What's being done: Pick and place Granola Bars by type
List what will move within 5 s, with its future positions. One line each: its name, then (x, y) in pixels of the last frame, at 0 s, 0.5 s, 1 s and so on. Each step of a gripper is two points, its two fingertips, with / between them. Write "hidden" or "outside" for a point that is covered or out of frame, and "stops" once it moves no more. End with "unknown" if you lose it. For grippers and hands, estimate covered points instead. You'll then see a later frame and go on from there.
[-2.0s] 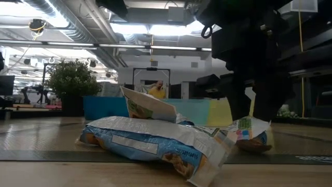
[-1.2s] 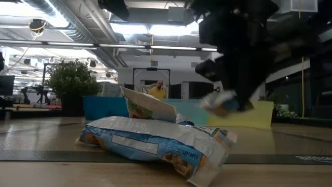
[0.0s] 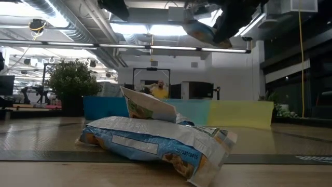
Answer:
blue wrapped granola bar: (206, 35) (213, 28) (221, 25) (227, 27) (232, 40) (231, 53) (226, 67) (227, 87) (232, 98) hidden hidden
robot's right gripper: (214, 43)/(212, 45) (221, 34)/(220, 36) (228, 31)/(228, 33) (233, 29)/(234, 31) (241, 41)/(242, 42) (237, 55)/(238, 55) (233, 70)/(234, 70) (232, 88)/(234, 88) (238, 99)/(239, 99) (235, 106)/(237, 106) (235, 116)/(237, 116)

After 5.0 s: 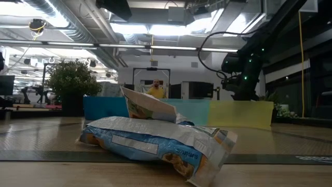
robot's right gripper: (235, 116)/(237, 116) (234, 116)/(237, 117) (233, 111)/(237, 112) (231, 97)/(234, 99) (226, 78)/(227, 81) (227, 57)/(226, 61) (232, 37)/(228, 43) outside outside outside outside

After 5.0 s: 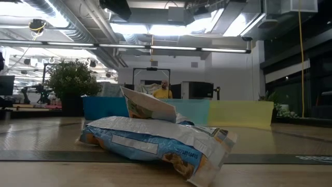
blue wrapped granola bar: (164, 118) (164, 118) (164, 118) (164, 118) (164, 118) (162, 117) (162, 93) (167, 49) (178, 38) (197, 28) (219, 17)
robot's right gripper: outside (196, 26)/(166, 33) (200, 88)/(168, 89) (197, 118)/(165, 114) (186, 127)/(155, 121) (188, 143)/(163, 136) (183, 116)/(174, 115) (182, 60)/(179, 63) (192, 57)/(190, 60) (202, 36)/(203, 39) (225, 20)/(227, 23)

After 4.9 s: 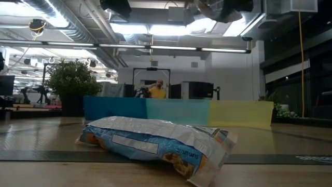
blue wrapped granola bar: (216, 13) (230, 33) (236, 48) hidden hidden hidden hidden hidden hidden hidden hidden
robot's left gripper: (130, 18)/(130, 13) (129, 18)/(130, 13) (129, 19)/(131, 14) (129, 20)/(131, 15) (130, 22)/(132, 17) (130, 24)/(133, 20) (130, 24)/(133, 19) (130, 24)/(133, 19) (131, 22)/(133, 17) (132, 24)/(124, 19) (125, 38)/(111, 32)
robot's right gripper: (223, 20)/(224, 24) (234, 37)/(235, 39) (241, 50)/(243, 51) (235, 74)/(236, 75) (237, 95)/(238, 95) (233, 108)/(235, 108) (233, 113)/(234, 113) (232, 113)/(234, 113) (233, 112)/(236, 113) (228, 90)/(231, 90) (229, 53)/(231, 56)

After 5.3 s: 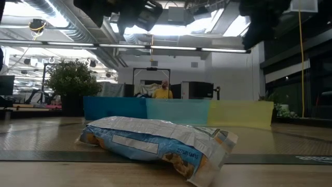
blue wrapped granola bar: (161, 145) (161, 145) (161, 145) (161, 145) (161, 145) (160, 144) (158, 136) hidden hidden hidden hidden
robot's left gripper: (120, 34)/(101, 27) (109, 42)/(86, 37) (152, 66)/(131, 60) (152, 73)/(117, 60) (126, 136)/(74, 143) (122, 136)/(85, 140) (101, 132)/(99, 132) (159, 14)/(159, 13) outside outside outside
robot's right gripper: (242, 45)/(244, 49) (263, 37)/(259, 45) (263, 38)/(256, 42) (256, 21)/(247, 26) (259, 19)/(250, 26) (259, 19)/(250, 26) (260, 19)/(250, 26) (264, 25)/(255, 32) outside outside outside

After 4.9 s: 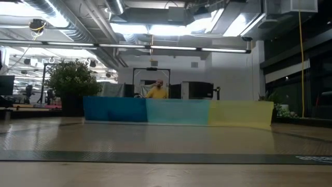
blue wrapped granola bar: hidden hidden hidden hidden hidden (218, 4) (235, 24) (248, 68) (245, 86) (241, 103) hidden
robot's right gripper: outside outside outside outside outside outside (236, 17)/(236, 19) (245, 60)/(245, 61) (239, 78)/(240, 79) (233, 101)/(233, 102) (224, 112)/(225, 112)

